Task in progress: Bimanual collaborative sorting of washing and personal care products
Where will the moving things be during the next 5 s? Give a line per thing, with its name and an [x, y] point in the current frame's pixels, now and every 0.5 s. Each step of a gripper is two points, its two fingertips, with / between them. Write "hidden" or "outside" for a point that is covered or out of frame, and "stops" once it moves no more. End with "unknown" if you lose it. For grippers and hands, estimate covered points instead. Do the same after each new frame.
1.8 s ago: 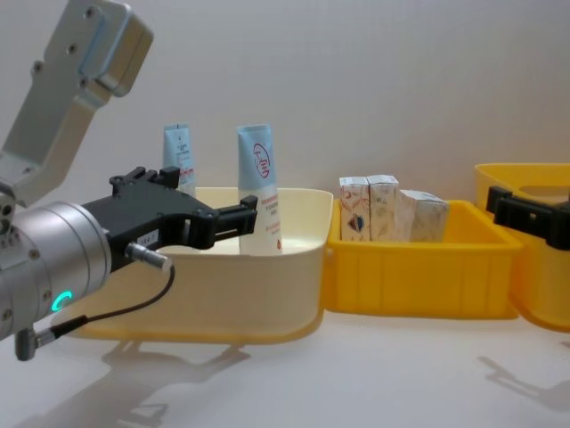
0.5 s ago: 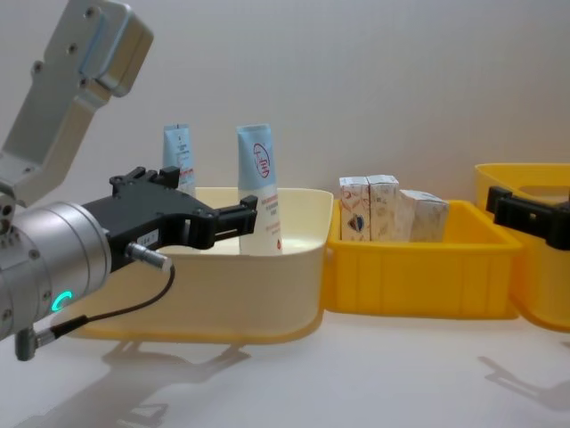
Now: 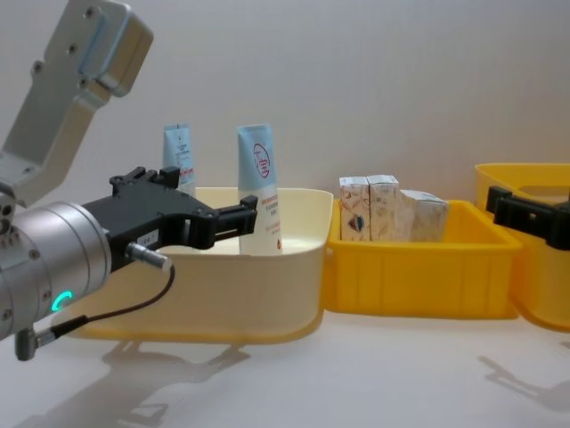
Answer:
white patterned soap box: [419, 242] [419, 242] [419, 242] [419, 242] [419, 242] [419, 242] [419, 242] [419, 242] [417, 242] [415, 227] [433, 152]
right gripper: [492, 201]/[568, 195] [475, 188]/[559, 184] [444, 184]/[520, 181] [414, 180]/[480, 178] [391, 179]/[451, 177] [386, 183]/[445, 180] [381, 194]/[440, 190] [384, 204]/[435, 198] [392, 207]/[428, 201] [394, 190]/[427, 184] [416, 116]/[449, 114]

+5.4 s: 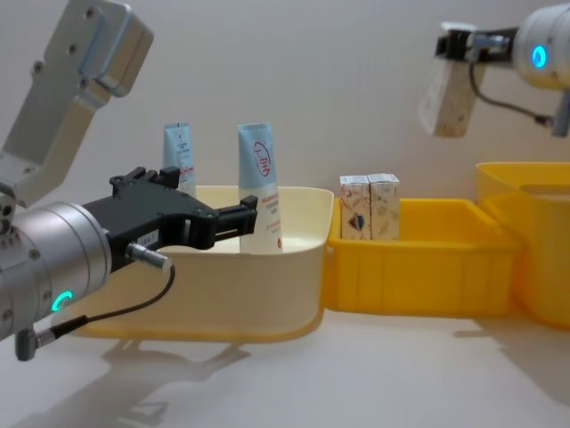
white patterned soap box: [452, 80] hidden hidden hidden hidden [560, 212] [566, 215] stops
left gripper: [253, 214]/[174, 178] [253, 214]/[174, 178] [253, 214]/[174, 178] [253, 214]/[174, 178] [253, 214]/[174, 178] [253, 214]/[174, 178] [256, 207]/[178, 174] [269, 182]/[197, 158] [281, 164]/[214, 149] [285, 174]/[222, 161] [288, 188]/[228, 173]
right gripper: [439, 47]/[471, 47] outside outside outside outside [551, 66]/[568, 68] [537, 69]/[568, 71] stops

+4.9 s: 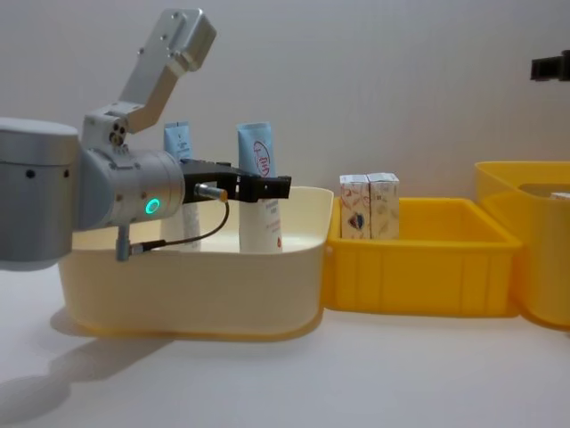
blue and white tube with red logo: [259, 204] [259, 204] [259, 204] [259, 204] [258, 205] [258, 206] [253, 203] [250, 152] [273, 66] [305, 8] [330, 0]
left gripper: [288, 187]/[227, 173] [287, 190]/[231, 175] [286, 192]/[234, 178] [281, 192]/[240, 181] [272, 190]/[248, 184] [271, 189]/[251, 185] [267, 186]/[247, 181] [266, 136]/[246, 130] [288, 52]/[268, 49] [309, 0]/[289, 0] outside
right gripper: [533, 70]/[568, 72] [533, 70]/[568, 72] [533, 70]/[568, 72] [533, 70]/[568, 72] [533, 70]/[568, 72] [533, 70]/[568, 72] [533, 70]/[568, 72] [533, 70]/[568, 72] [526, 69]/[568, 72] [502, 70]/[558, 71] [464, 70]/[530, 68]

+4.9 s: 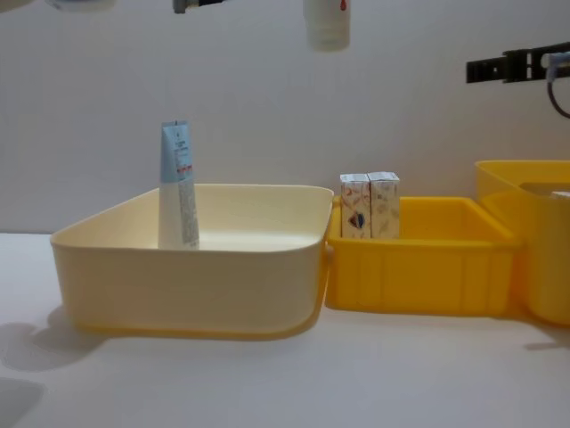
blue and white tube with red logo: [326, 0] [347, 0] [381, 0] [393, 0] [406, 0] [418, 0] [429, 0] [435, 0] [436, 0] [432, 0] [431, 0]
right gripper: [468, 72]/[534, 70] [446, 62]/[510, 59] [398, 49]/[467, 37] [395, 43]/[463, 31] [392, 36]/[458, 24] [388, 29]/[454, 18] [387, 29]/[451, 18] [388, 26]/[451, 17] [386, 28]/[448, 19] [392, 27]/[438, 21] [395, 26]/[434, 21]

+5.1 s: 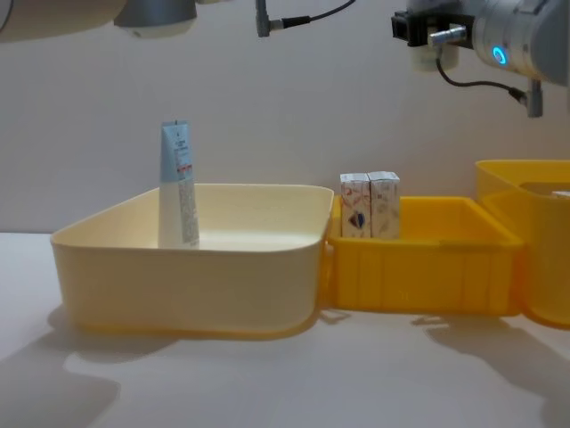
blue and white tube with red logo: [431, 0] [431, 0] [431, 0] [457, 0] [501, 0] [545, 0] hidden hidden hidden hidden hidden
right gripper: [395, 26]/[434, 21] [395, 26]/[434, 21] [395, 26]/[434, 21] [422, 23]/[460, 19] [466, 18]/[505, 14] [509, 13]/[550, 9] outside outside [568, 61]/[568, 59] stops

